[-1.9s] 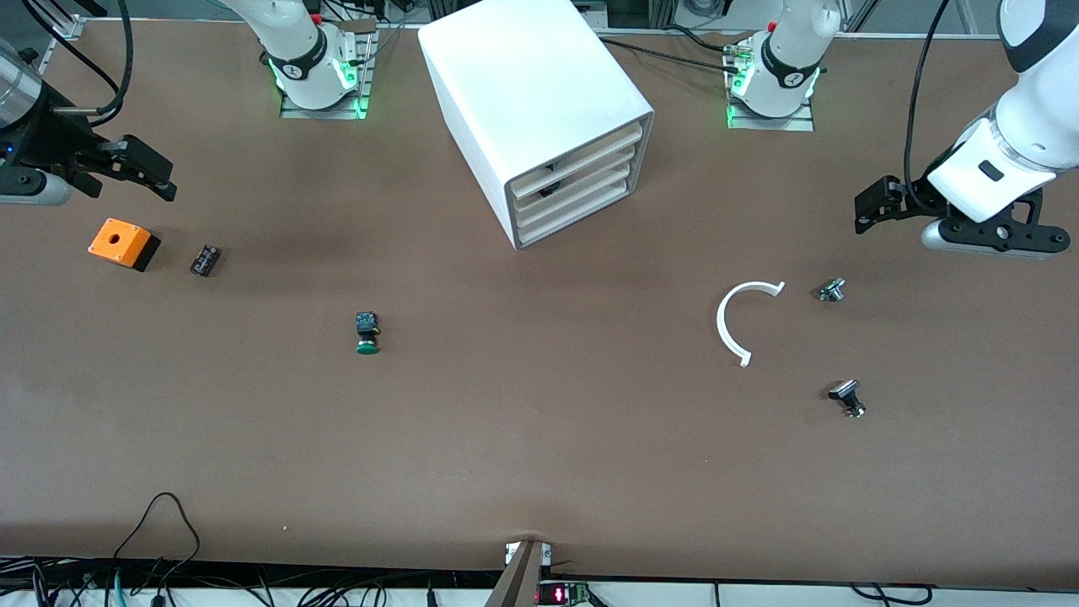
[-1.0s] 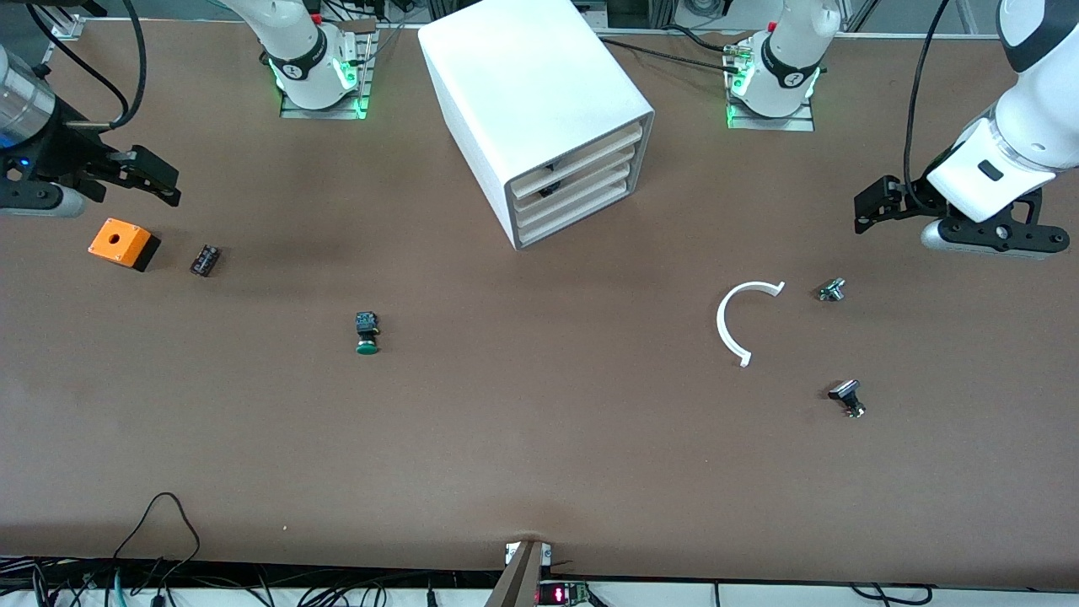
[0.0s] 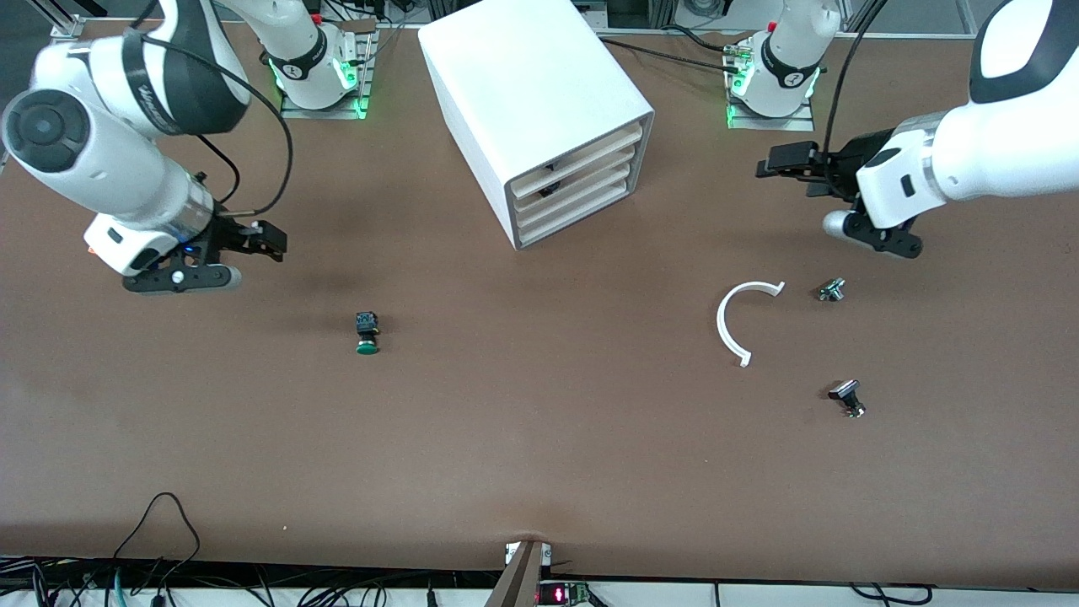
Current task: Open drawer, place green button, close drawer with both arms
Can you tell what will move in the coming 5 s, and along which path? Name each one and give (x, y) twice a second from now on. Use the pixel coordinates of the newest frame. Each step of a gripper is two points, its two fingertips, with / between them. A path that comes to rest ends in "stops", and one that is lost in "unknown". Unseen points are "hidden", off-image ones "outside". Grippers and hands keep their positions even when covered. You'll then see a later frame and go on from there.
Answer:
green push button: (366, 332) (366, 332) (366, 332) (366, 332) (366, 332) (368, 333) (370, 333) (374, 336) (380, 352) (412, 360) (481, 346)
white drawer: (572, 204) (572, 204) (572, 204) (572, 204) (572, 204) (572, 204) (572, 204) (572, 204) (575, 208) (585, 222) (588, 228)
robot's left gripper: (760, 171)/(806, 189) (712, 165)/(743, 192) (669, 217)/(676, 240) (648, 236)/(649, 255) (615, 216)/(615, 229) (592, 197)/(592, 212) (588, 188)/(588, 197) (586, 187)/(585, 191) (593, 206)/(593, 210) (613, 248)/(613, 252) (613, 251)/(614, 260)
robot's right gripper: (218, 259)/(276, 256) (264, 285)/(317, 280) (298, 308)/(347, 303) (323, 319)/(369, 313) (336, 322)/(379, 316) (339, 322)/(382, 316) (347, 322)/(377, 317) (365, 321)/(383, 319) (365, 340)/(384, 337) (399, 345)/(420, 342) (477, 330)/(499, 332)

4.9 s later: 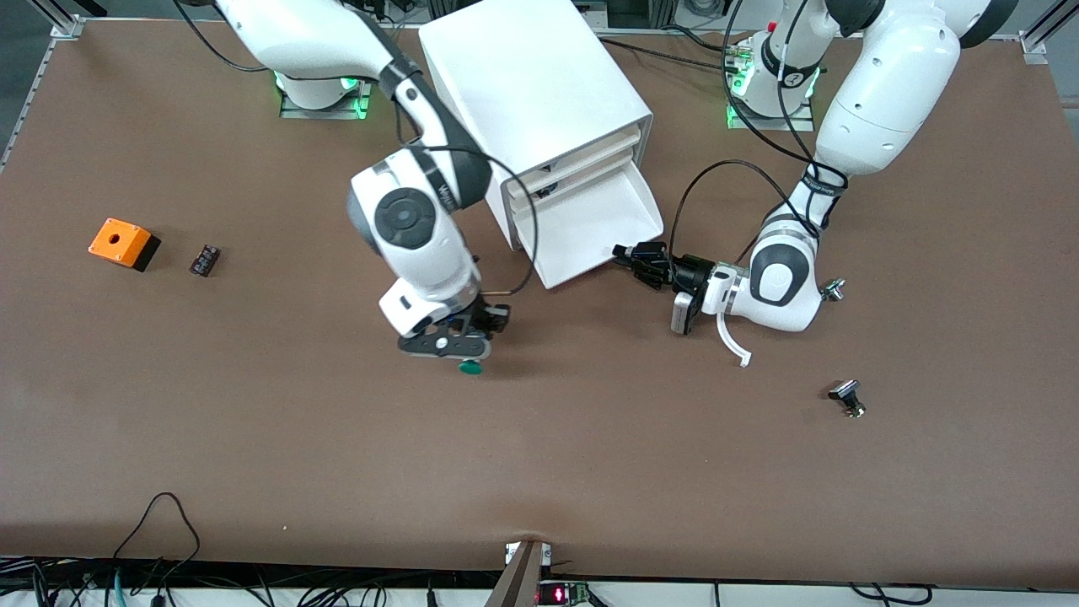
green push button: (472, 352) (545, 300) (570, 271) (587, 257) (594, 251) stops
robot's left gripper: (613, 251)/(613, 258) (633, 256)/(636, 279) (686, 247)/(702, 271) (751, 265)/(789, 289) (794, 309)/(847, 336) (834, 331)/(893, 350) (833, 336)/(892, 344) (755, 342)/(804, 330) (680, 346)/(721, 326) (604, 302)/(643, 284) (593, 298)/(630, 282)
robot's right gripper: (466, 333)/(488, 335) (547, 285)/(567, 290) (579, 252)/(594, 265) (593, 249)/(604, 264) (606, 238)/(615, 254) (589, 214)/(611, 250) (541, 259)/(581, 286) (417, 318)/(473, 324) (293, 333)/(355, 329) (194, 301)/(261, 305) (132, 262)/(197, 266)

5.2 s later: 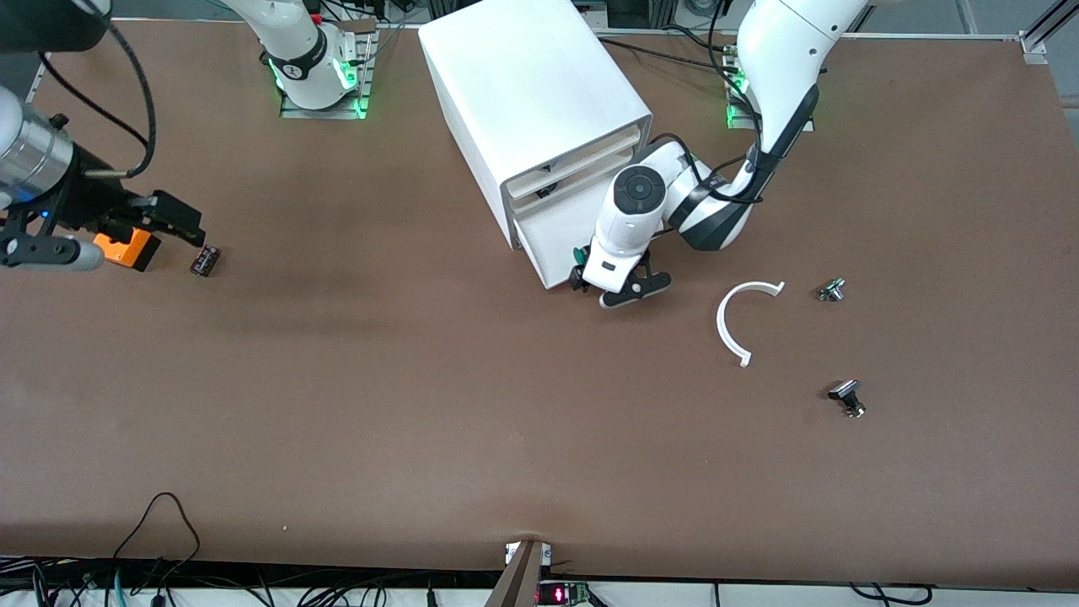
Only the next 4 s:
green push button: (593, 248) hidden hidden hidden hidden (565, 197) stops
white drawer: (588, 228) (580, 216) (574, 206) stops
robot's left gripper: (584, 287)/(623, 273) (568, 253)/(608, 240) (555, 225)/(594, 211) (548, 216)/(586, 202) (551, 223)/(590, 209) (599, 252)/(643, 242) (657, 288)/(707, 296) (760, 325)/(817, 337) (845, 294)/(907, 303)
robot's right gripper: (133, 237)/(199, 241) (142, 210)/(208, 213) (142, 212)/(208, 216) (141, 211)/(206, 219) (142, 213)/(208, 216) (112, 215)/(182, 214) stops

